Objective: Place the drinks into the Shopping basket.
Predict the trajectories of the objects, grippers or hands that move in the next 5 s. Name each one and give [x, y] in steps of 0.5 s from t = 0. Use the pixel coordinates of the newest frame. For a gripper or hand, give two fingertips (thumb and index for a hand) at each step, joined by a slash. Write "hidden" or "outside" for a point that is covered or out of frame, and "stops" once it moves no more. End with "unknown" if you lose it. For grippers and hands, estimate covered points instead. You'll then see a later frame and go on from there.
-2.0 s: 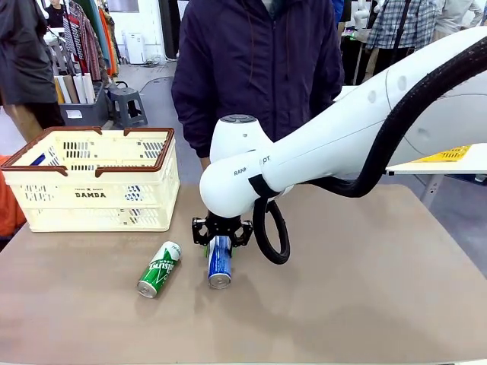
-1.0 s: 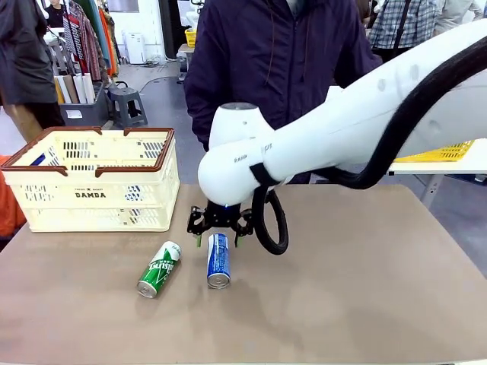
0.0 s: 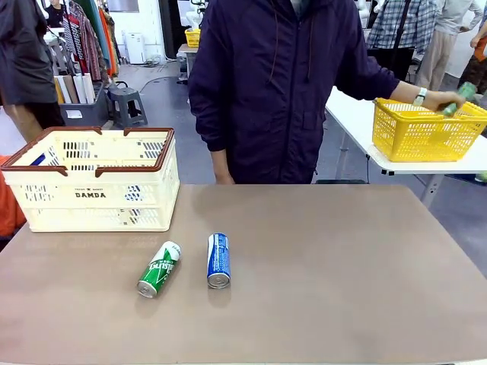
dark green drink can: [458, 100] [449, 80] [384, 111] [332, 134] [305, 149] [322, 181] [342, 221] [361, 262] [365, 270] stops
hand on the left: [234, 189]/[229, 202] [234, 189]/[229, 203] [230, 188]/[225, 201] [227, 188]/[222, 201] [224, 188]/[220, 201] [223, 188]/[219, 200] [221, 186]/[217, 199] [219, 185]/[215, 198] outside outside outside
hand on the right: [454, 97]/[463, 102] [444, 81]/[461, 79] [368, 116]/[397, 111] [317, 136]/[329, 139] [294, 148]/[299, 151] [307, 182]/[317, 183] [322, 215]/[341, 213] [337, 248]/[364, 243] [319, 229]/[338, 231] [293, 196]/[301, 207] [276, 189]/[282, 202]
robot's left gripper: outside outside outside [146, 133]/[115, 167] [225, 176]/[185, 184] [226, 174]/[185, 183] [234, 204]/[195, 209] [170, 203]/[134, 218] [182, 215]/[145, 230] [229, 235]/[190, 239] [239, 242]/[203, 245]
robot's right gripper: outside/[475, 181] outside outside stops

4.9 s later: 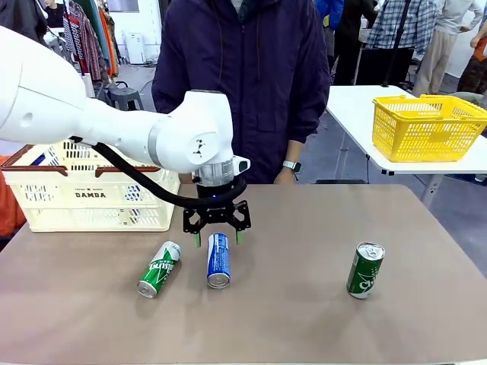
blue drink can: [218, 260] [218, 260] [218, 260] [220, 261] [217, 243] [181, 207] [154, 196] [112, 156] [52, 112] [80, 132] [79, 133]
hand on the left: outside outside outside outside outside [231, 193]/[227, 205] [240, 192]/[235, 204] [245, 190]/[241, 203] [240, 188]/[236, 201] [231, 189]/[227, 202] [230, 189]/[225, 202]
hand on the right: [274, 188]/[280, 201] [283, 193]/[289, 206] [291, 196]/[297, 209] [295, 190]/[301, 202] [303, 189]/[308, 202] [315, 194]/[320, 206] [328, 197]/[333, 209] [334, 200]/[339, 212] [329, 199]/[333, 211] [316, 198]/[321, 210] [312, 195]/[317, 208]
robot's left gripper: [238, 242]/[202, 244] [236, 249]/[202, 253] [236, 261]/[202, 263] [230, 265]/[208, 266] [231, 260]/[215, 261] [205, 217]/[184, 218] [155, 209]/[131, 211] [150, 180]/[127, 183] [70, 124]/[51, 126] [92, 142]/[76, 144] [92, 142]/[76, 143]

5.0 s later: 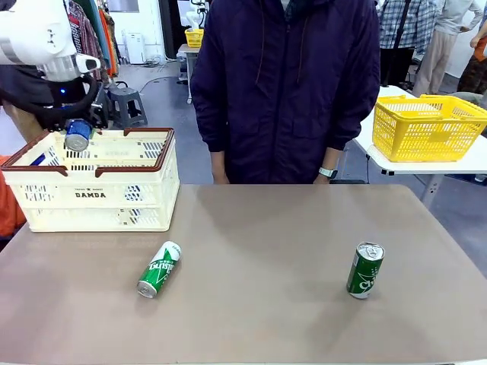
blue drink can: [79, 133] [87, 154] [92, 167] [102, 192] [110, 206] [113, 206] [119, 205] [125, 205] stops
hand on the left: [230, 189]/[225, 202] [230, 190]/[225, 203] [231, 190]/[227, 203] [232, 190]/[228, 203] [232, 190]/[228, 203] [232, 190]/[227, 203] [230, 188]/[226, 201] [227, 185]/[223, 198] [237, 186]/[233, 199] [247, 187]/[243, 200] [250, 185]/[246, 199]
hand on the right: [312, 195]/[317, 208] [313, 195]/[318, 208] [314, 195]/[319, 208] [315, 196]/[320, 208] [315, 194]/[320, 206] [315, 191]/[321, 204] [317, 190]/[323, 203] [320, 188]/[326, 201] [325, 191]/[331, 204] [330, 193]/[336, 206] [332, 194]/[337, 207]
robot's left gripper: [92, 142]/[76, 143] [102, 161]/[87, 160] [107, 183]/[93, 182] [108, 180]/[91, 179] [116, 173]/[86, 172] [115, 136]/[87, 146] [50, 73]/[46, 108] outside outside stops

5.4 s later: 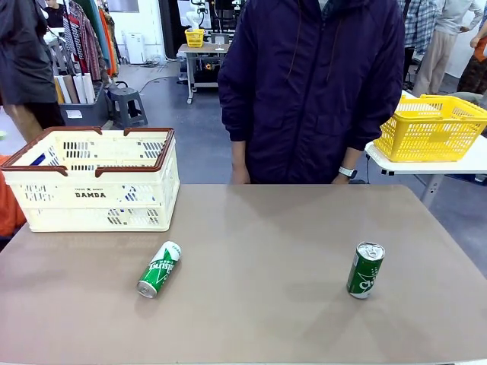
green and white drink can: [159, 269] [159, 269] [159, 269] [159, 269] [159, 269] [159, 269] [159, 269] [159, 269] [156, 269] [135, 254] [110, 228]
hand on the left: [250, 183]/[245, 197] [241, 182]/[237, 196] [216, 184]/[212, 197] [202, 186]/[198, 199] [212, 188]/[208, 200] [219, 187]/[215, 200] [218, 184]/[214, 198] [216, 185]/[212, 198] stops
hand on the right: [330, 195]/[336, 208] [321, 195]/[326, 208] [300, 195]/[305, 208] [291, 196]/[296, 209] [299, 194]/[304, 207] [307, 194]/[312, 207] stops
robot's left gripper: [8, 141]/outside [132, 188]/[89, 194] [170, 248]/[132, 246] [172, 253]/[134, 251] [176, 254]/[141, 248] [177, 253]/[148, 238] [174, 262]/[143, 252] [177, 274]/[147, 263] [173, 273]/[153, 266] [164, 260]/[144, 254] [108, 223]/[79, 223]

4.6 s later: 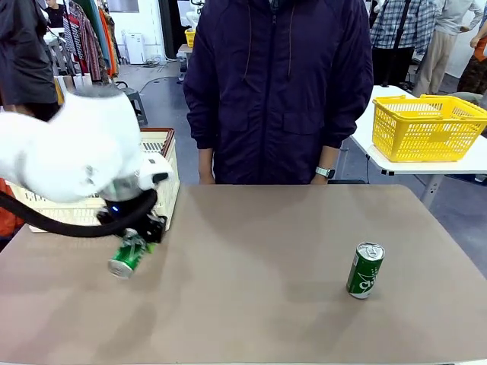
green and white drink can: [130, 250] [105, 222] [80, 194] [80, 168] [117, 146] [131, 147] [129, 163] [127, 179] [117, 194] [107, 208] [115, 208]
robot's left gripper: [155, 253]/[133, 248] [104, 221]/[75, 221] [109, 227]/[80, 226] [90, 142]/[64, 146] [140, 136]/[120, 138] [144, 150]/[125, 149] [142, 174]/[123, 172] [139, 183]/[121, 181] [144, 181]/[116, 179] [141, 159]/[109, 161] [82, 131]/[45, 145]

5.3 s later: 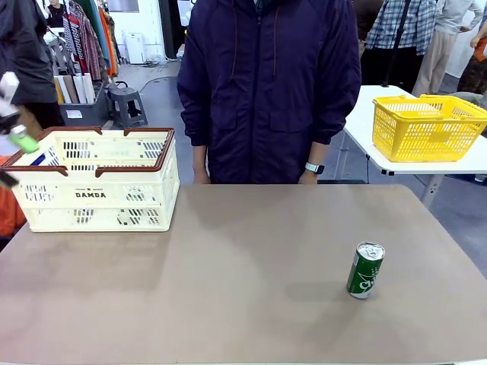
green and white drink can: [130, 208] [140, 207] stops
hand on the left: [211, 186]/[206, 198] [202, 186]/[198, 199] [193, 187]/[189, 200] [196, 187]/[192, 200] [206, 189]/[202, 202] [216, 190]/[212, 203] [227, 191]/[223, 203] [240, 190]/[236, 203] [249, 189]/[244, 202] stops
hand on the right: [298, 191]/[304, 204] [289, 191]/[295, 204] [281, 192]/[287, 205] [285, 191]/[291, 203] [296, 188]/[302, 200] [308, 186]/[315, 199] [320, 188]/[326, 201] [334, 191]/[339, 204] [342, 194]/[348, 207] stops
robot's left gripper: [32, 152]/[14, 183] [8, 192]/[9, 233] [11, 179]/[11, 218] stops
robot's right gripper: outside outside outside outside [465, 234]/[443, 200] [423, 247]/[383, 251] [421, 246]/[380, 252] [399, 239]/[359, 242] [392, 251]/[354, 252] [389, 259]/[351, 260] [383, 263]/[346, 264]

